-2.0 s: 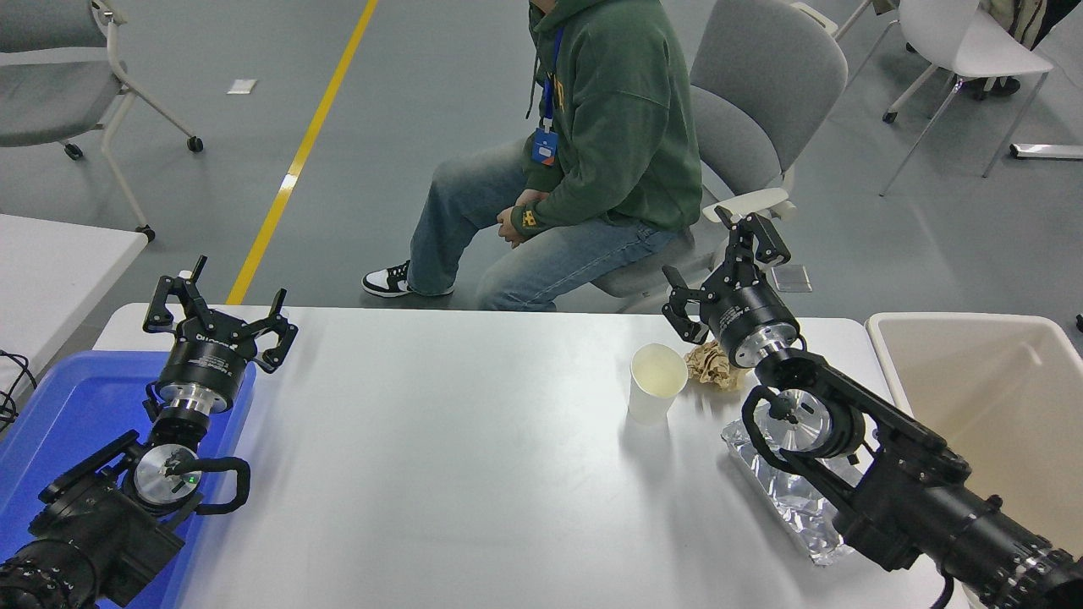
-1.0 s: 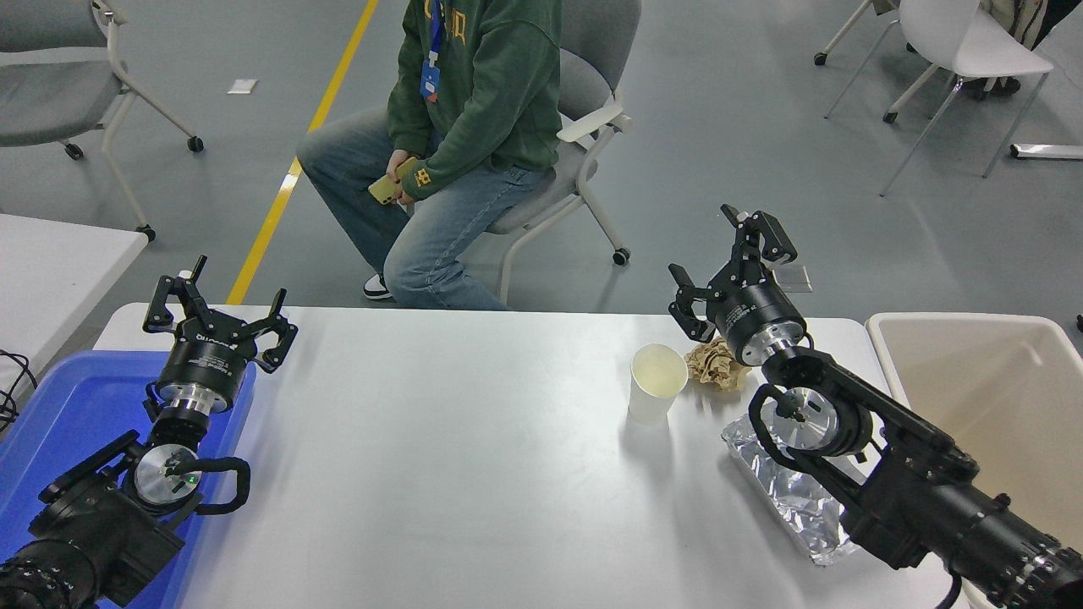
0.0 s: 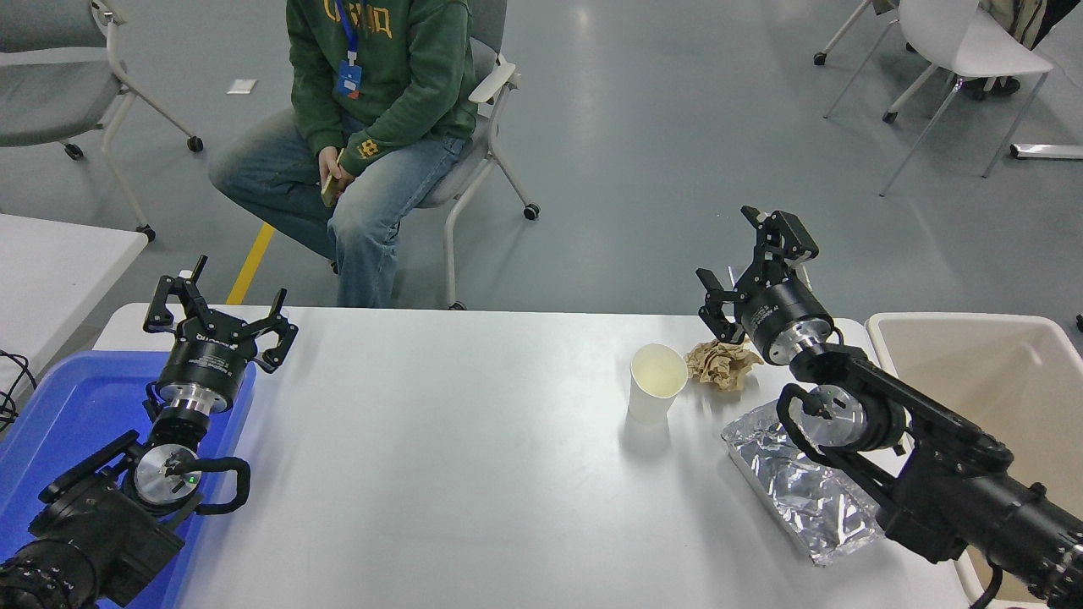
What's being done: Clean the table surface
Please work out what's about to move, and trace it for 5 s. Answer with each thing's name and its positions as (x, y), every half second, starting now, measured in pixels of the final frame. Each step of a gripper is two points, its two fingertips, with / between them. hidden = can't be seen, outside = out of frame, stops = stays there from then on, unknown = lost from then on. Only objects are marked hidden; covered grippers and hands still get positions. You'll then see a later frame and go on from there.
white paper cup: (655, 382) (655, 382) (655, 382) (655, 382) (655, 382) (655, 382) (655, 382) (655, 382) (667, 388) (667, 371) (672, 321)
robot's right gripper: (751, 201)/(707, 257) (725, 192)/(694, 253) (672, 210)/(675, 269) (648, 251)/(678, 293) (638, 301)/(683, 323) (626, 342)/(680, 344) (641, 359)/(695, 355) (658, 378)/(697, 373) (680, 389)/(680, 389) (677, 369)/(677, 369) (684, 324)/(684, 324)

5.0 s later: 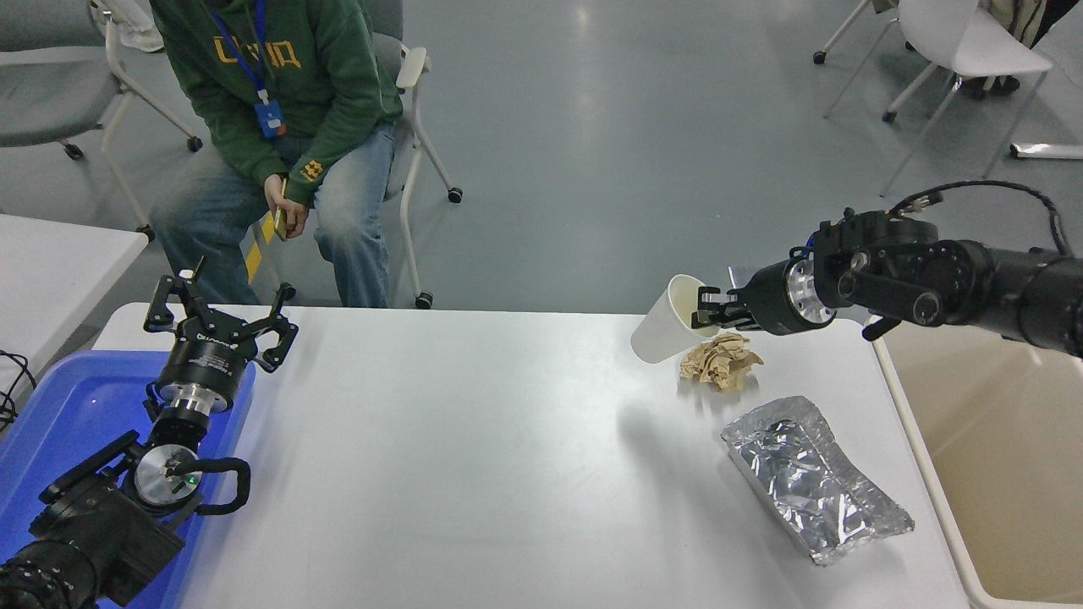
white paper cup: (672, 320) (705, 263) (719, 246) (726, 239) (733, 239) (806, 233) (920, 262) (978, 303) (990, 355) (995, 377) (997, 376)
robot's right gripper: (685, 323)/(685, 323) (722, 261)/(722, 261) (738, 241)/(738, 241) (740, 240)/(740, 240) (748, 240)/(748, 240) (813, 235)/(813, 235) (939, 261)/(939, 261) (1002, 317)/(1002, 317) (1007, 369)/(1007, 369) (1016, 386)/(1016, 386) (1008, 382)/(1008, 382)

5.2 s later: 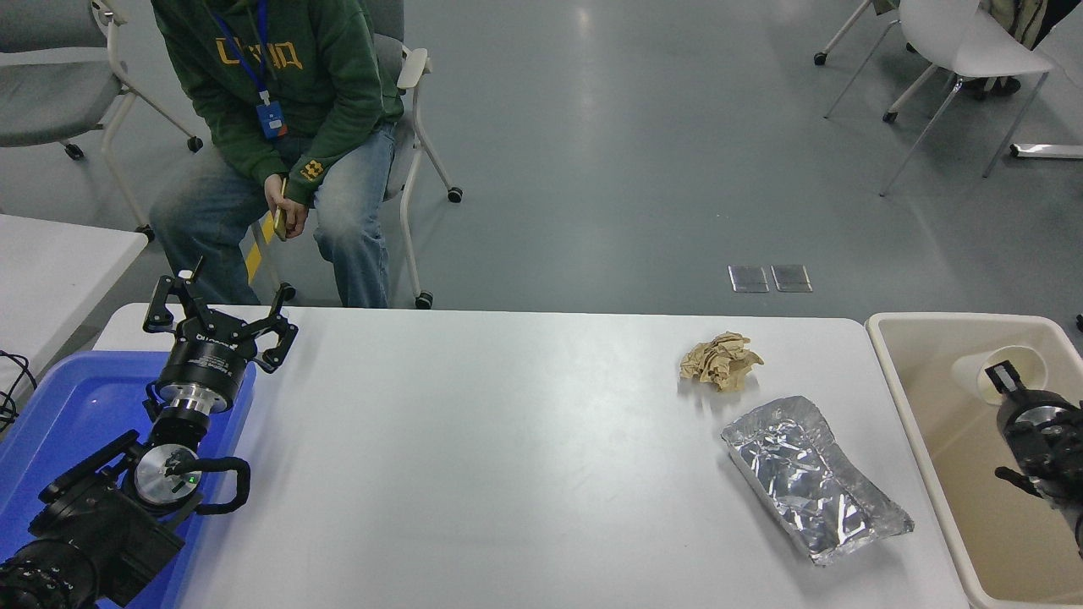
white paper cup: (998, 376) (953, 421) hidden hidden hidden hidden hidden hidden hidden hidden hidden
robot's right gripper: (1010, 382)/(1010, 382) (998, 352)/(1032, 411) (997, 342)/(1027, 401) (987, 334)/(1017, 393) (954, 298)/(965, 358) (870, 230)/(855, 292) (756, 209)/(726, 272) (696, 213)/(652, 271) (695, 224)/(648, 279) (706, 226)/(659, 281) (705, 249)/(680, 306)

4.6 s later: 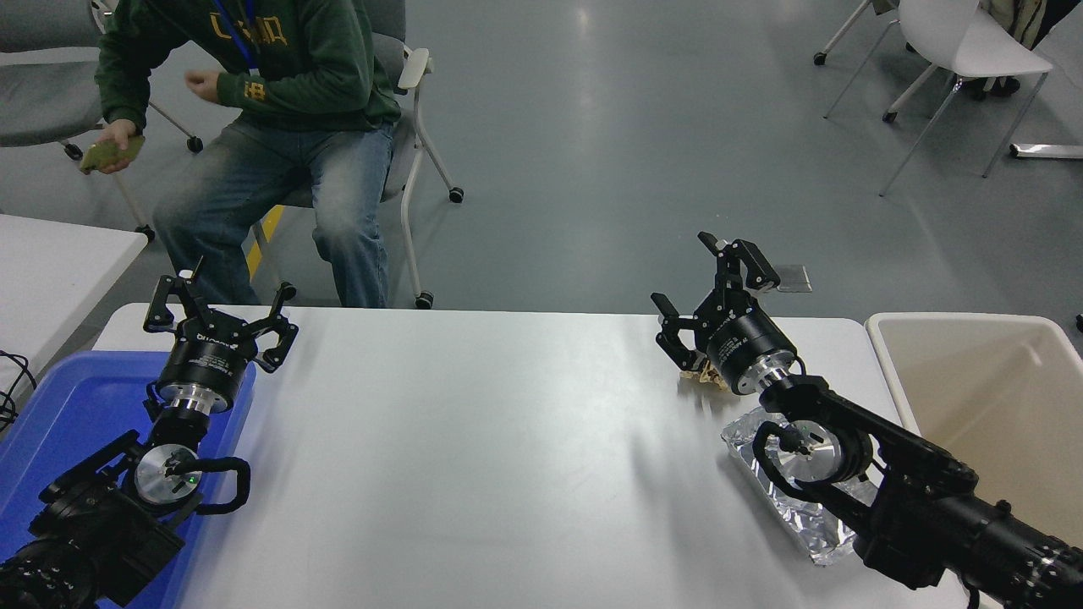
robot's right gripper: (711, 228)/(665, 283) (709, 260)/(694, 317) (777, 275)/(794, 324) (864, 325)/(901, 370) (926, 429)/(986, 473) (913, 498)/(981, 551) (851, 501)/(908, 564) (804, 502)/(856, 564) (800, 497)/(852, 554) (808, 504)/(845, 540) (835, 541)/(835, 541)

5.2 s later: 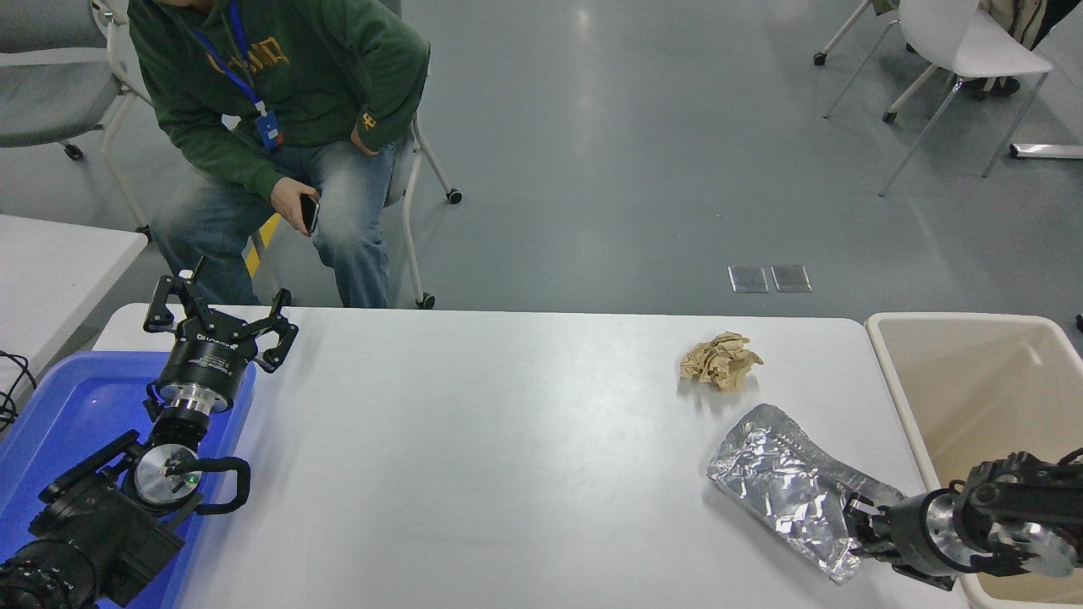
silver foil bag: (800, 491) (810, 486) (810, 427) (819, 367) (854, 328) (884, 317) (900, 311) (968, 272) (1024, 264) (1015, 307) (1000, 362)
robot's right gripper: (844, 541)/(844, 541) (856, 534)/(856, 534) (848, 476)/(848, 476) (864, 416)/(864, 416) (909, 381)/(909, 381) (942, 371)/(942, 371) (953, 368)/(953, 368) (1037, 321)/(1037, 321) outside (1066, 366)/(1066, 366) (1054, 421)/(1054, 421)

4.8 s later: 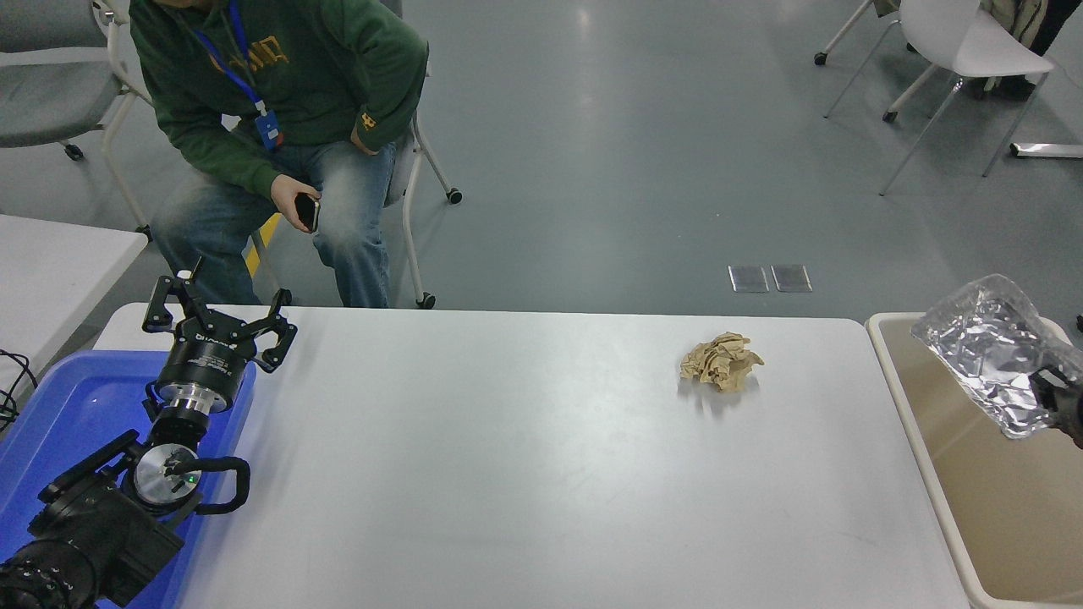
silver foil bag: (1000, 355) (1000, 375) (981, 355) (981, 325) (949, 399) hidden hidden hidden hidden hidden hidden
robot's right gripper: (1051, 408)/(1051, 408) (1053, 441)/(1053, 441) (999, 421)/(999, 421) (960, 381)/(960, 381) (1004, 350)/(984, 412) (1014, 345)/(992, 407) (987, 285)/(962, 347) (896, 222)/(863, 282) (758, 193)/(715, 252) (699, 211)/(650, 265) (689, 223)/(640, 275)

